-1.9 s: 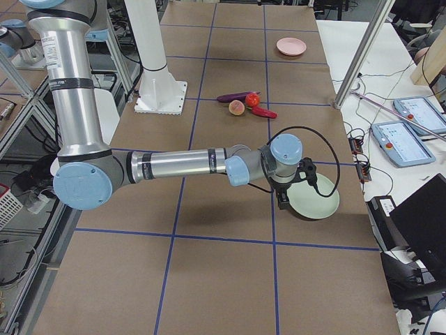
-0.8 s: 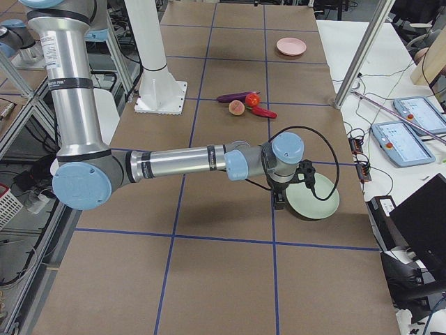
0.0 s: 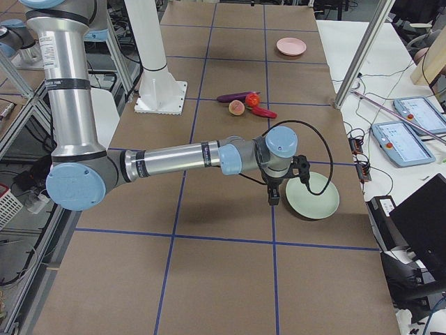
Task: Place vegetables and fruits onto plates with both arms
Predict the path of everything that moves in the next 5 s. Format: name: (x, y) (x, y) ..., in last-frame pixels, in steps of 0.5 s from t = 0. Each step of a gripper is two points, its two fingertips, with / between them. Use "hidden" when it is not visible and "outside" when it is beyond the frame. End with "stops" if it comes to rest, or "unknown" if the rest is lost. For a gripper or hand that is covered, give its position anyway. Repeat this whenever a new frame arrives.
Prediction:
purple eggplant: (237, 97) (237, 97) (237, 97) (237, 97) hidden hidden hidden hidden hidden (262, 61) (263, 60)
robot's left gripper: (254, 1)/(252, 7) (254, 12)/(254, 17) (246, 43)/(248, 49) (235, 71)/(237, 79) (233, 86)/(235, 95) (232, 92)/(234, 100) (232, 96)/(233, 103) (243, 87)/(244, 91) (256, 65)/(258, 68) stops
robot's right gripper: (268, 178)/(271, 200) (264, 168)/(265, 191) (261, 157)/(261, 180) (261, 140)/(260, 160) (263, 121)/(261, 139) (261, 113)/(259, 130) (255, 108)/(253, 124) (249, 100)/(246, 116) (245, 97)/(241, 111) (244, 95)/(240, 110) (240, 97)/(237, 111)

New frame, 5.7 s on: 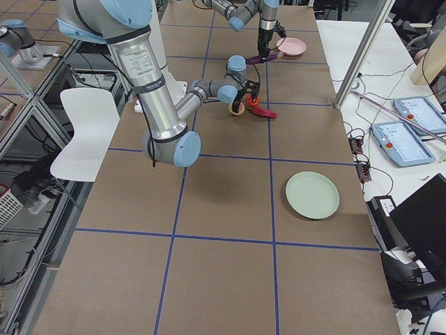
purple eggplant: (263, 59) (271, 51) (279, 43) (286, 34) (291, 39) (295, 44) stops
yellow-pink peach: (236, 107) (250, 111) (263, 115) (277, 119) (295, 145) (312, 172) (313, 188) (313, 204) stops
robot's left gripper: (260, 61)/(261, 64) (266, 54)/(268, 57) (279, 38)/(281, 41) (283, 36)/(285, 39) (285, 39)/(287, 42) (291, 35)/(296, 43) (292, 42)/(299, 49) (282, 59)/(289, 66) (274, 78)/(279, 84) (274, 89)/(274, 97) (275, 98)/(272, 106)
robot's right gripper: (240, 99)/(237, 112) (239, 101)/(235, 113) (247, 101)/(243, 112) (277, 110)/(272, 123) (303, 141)/(297, 154) (315, 170)/(309, 183) (320, 185)/(313, 199) (320, 169)/(314, 186) (312, 150)/(306, 167) (302, 134)/(295, 150) (292, 128)/(284, 144)

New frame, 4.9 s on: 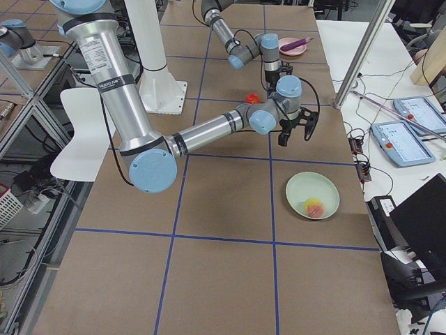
red pomegranate: (252, 100) (252, 100) (252, 100) hidden hidden hidden hidden (254, 89) stops
red chili pepper: hidden hidden hidden hidden hidden (297, 82) (299, 63) (300, 44) (299, 43) (297, 46) (295, 49)
robot's left gripper: (275, 97)/(273, 105) (271, 104)/(267, 112) (266, 108)/(262, 116) (264, 111)/(260, 118) (268, 110)/(267, 113) (294, 85)/(296, 88) (303, 58)/(306, 60) (302, 41)/(305, 44) (297, 41)/(300, 44) (294, 45)/(299, 48) (296, 41)/(304, 47)
robot's right gripper: (293, 128)/(285, 145) (290, 128)/(282, 144) (287, 125)/(279, 141) (286, 122)/(277, 138) (285, 120)/(276, 137) (274, 109)/(267, 124) (266, 96)/(260, 110) (264, 84)/(257, 98) (259, 80)/(252, 93) (256, 78)/(250, 91) (255, 80)/(249, 92)

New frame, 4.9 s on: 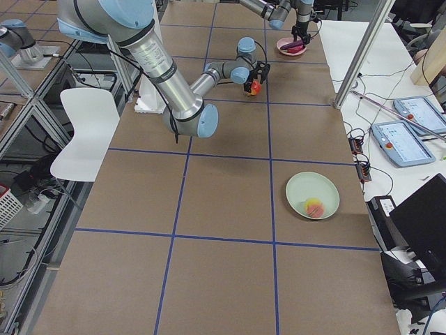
red pomegranate: (254, 87) (254, 87) (254, 87) (253, 87) (253, 87) (266, 93) (285, 123) (304, 162) (305, 176) (302, 184) (299, 191)
robot's left gripper: (295, 41)/(304, 48) (292, 36)/(301, 42) (283, 30)/(291, 35) (282, 29)/(290, 35) (282, 28)/(290, 33) (276, 23)/(283, 29) (267, 19)/(270, 26) (266, 19)/(269, 26) (266, 19)/(269, 26) (265, 17)/(267, 24) (256, 14)/(256, 21)
robot's right gripper: (255, 80)/(250, 92) (255, 81)/(249, 93) (256, 79)/(250, 91) (256, 81)/(250, 93) (257, 83)/(251, 93) (267, 85)/(262, 96) (291, 120)/(288, 132) (307, 155)/(306, 169) (305, 176)/(304, 190) (299, 172)/(297, 189) (280, 170)/(277, 190)

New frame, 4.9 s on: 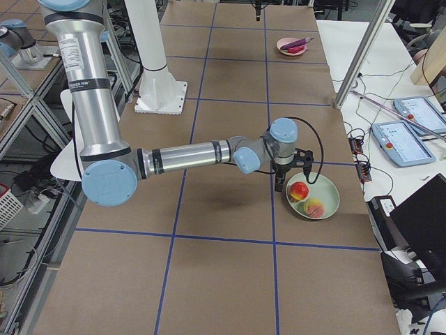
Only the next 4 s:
robot's left gripper: (258, 15)/(258, 21) (250, 10)/(248, 17) outside/(245, 6) outside/(245, 4) outside/(246, 4) outside/(246, 4) outside/(246, 1) outside/(248, 0) outside
robot's right gripper: (283, 170)/(281, 189) (267, 176)/(264, 198) (254, 183)/(252, 206) (258, 187)/(259, 210) (258, 189)/(263, 212) (257, 189)/(261, 213) (256, 192)/(260, 215) stops

